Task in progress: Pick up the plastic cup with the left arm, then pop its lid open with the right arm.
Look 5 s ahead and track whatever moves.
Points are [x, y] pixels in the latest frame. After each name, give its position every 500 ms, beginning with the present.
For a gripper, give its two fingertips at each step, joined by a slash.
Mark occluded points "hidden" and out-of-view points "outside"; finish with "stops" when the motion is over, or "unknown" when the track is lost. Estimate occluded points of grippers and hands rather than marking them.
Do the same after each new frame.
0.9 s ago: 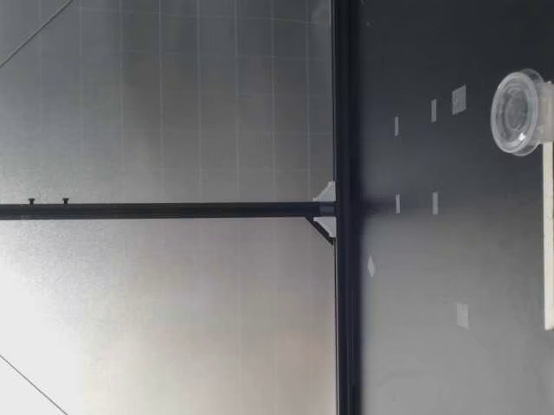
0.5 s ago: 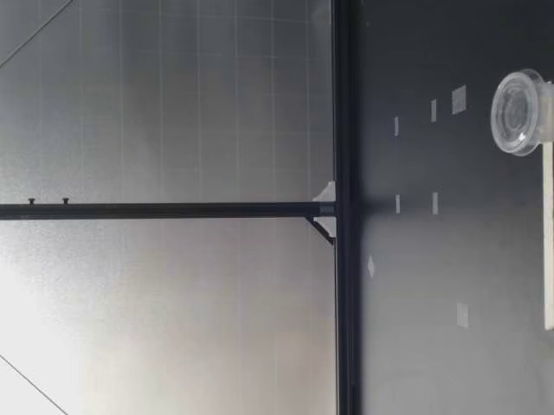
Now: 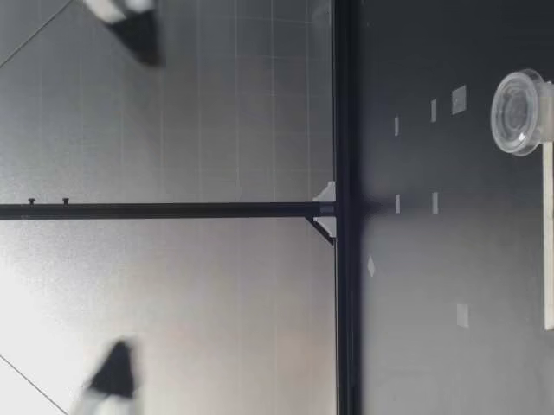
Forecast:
clear plastic cup: [525, 112] [525, 112] [525, 112] [525, 112] [525, 112] [536, 111] [541, 115] [503, 124] [239, 188] [201, 187] [225, 183]
clear plastic lid: [516, 112] [516, 112] [516, 112] [516, 112] [516, 112] [529, 97] [537, 98] [498, 108] [222, 179] [182, 180] hidden
left gripper: [124, 341]/[120, 342] [299, 261]/[294, 261] [435, 218]/[411, 217] [530, 185]/[486, 191] [552, 158]/[521, 165] [552, 130]/[523, 139] [552, 122]/[526, 134] [530, 130]/[495, 141] [263, 183]/[243, 189] [222, 179]/[207, 187] [251, 169]/[230, 177]
right gripper: [154, 64]/[151, 62] [375, 104]/[365, 106] [452, 100]/[440, 104] [490, 87]/[478, 93] [500, 86]/[488, 92] [528, 86]/[514, 91] [535, 86]/[520, 91] [435, 72]/[424, 74] [290, 57]/[216, 48] [256, 127]/[165, 106] [0, 45]/[0, 36]

